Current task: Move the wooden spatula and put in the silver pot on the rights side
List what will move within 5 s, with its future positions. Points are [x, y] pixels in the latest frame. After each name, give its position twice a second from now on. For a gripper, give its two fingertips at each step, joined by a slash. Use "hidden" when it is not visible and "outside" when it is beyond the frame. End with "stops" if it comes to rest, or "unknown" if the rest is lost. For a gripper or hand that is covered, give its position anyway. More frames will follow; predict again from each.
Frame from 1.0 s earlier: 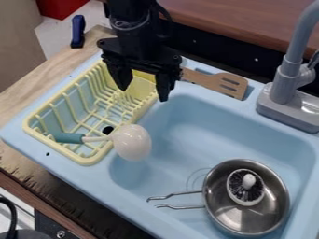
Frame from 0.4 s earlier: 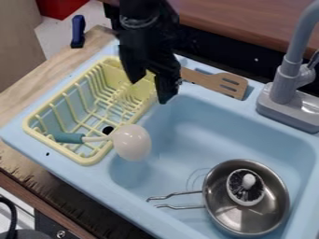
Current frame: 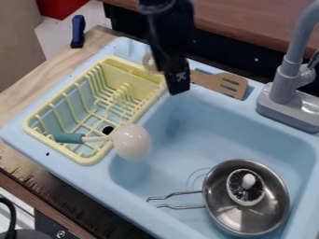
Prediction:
wooden spatula: [196, 77] [196, 77] [196, 77] [196, 77] [197, 77] [198, 79] [196, 81] [191, 80] [181, 90] [205, 114] [219, 134]
black robot gripper: [164, 70]/[178, 93] [179, 54]/[181, 80] [189, 51]/[188, 78] [197, 57]/[196, 84] [196, 71]/[195, 93] [198, 78]/[197, 91] [197, 80]/[196, 88] [190, 79]/[189, 87] [180, 88]/[177, 96] [205, 115]/[200, 122] [220, 137]/[215, 144]

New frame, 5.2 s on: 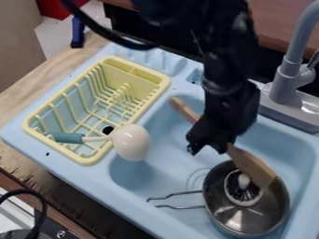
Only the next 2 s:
wooden spatula: [224, 143] [226, 156] [224, 169] [219, 179] [219, 179]
round black and white dish brush: [244, 187] [241, 196] [238, 204] [235, 212] [235, 212]
black robot gripper: [226, 146]/[221, 153] [225, 158]/[220, 165] [229, 162]/[218, 176] [237, 152]/[213, 178] [236, 142]/[213, 169]

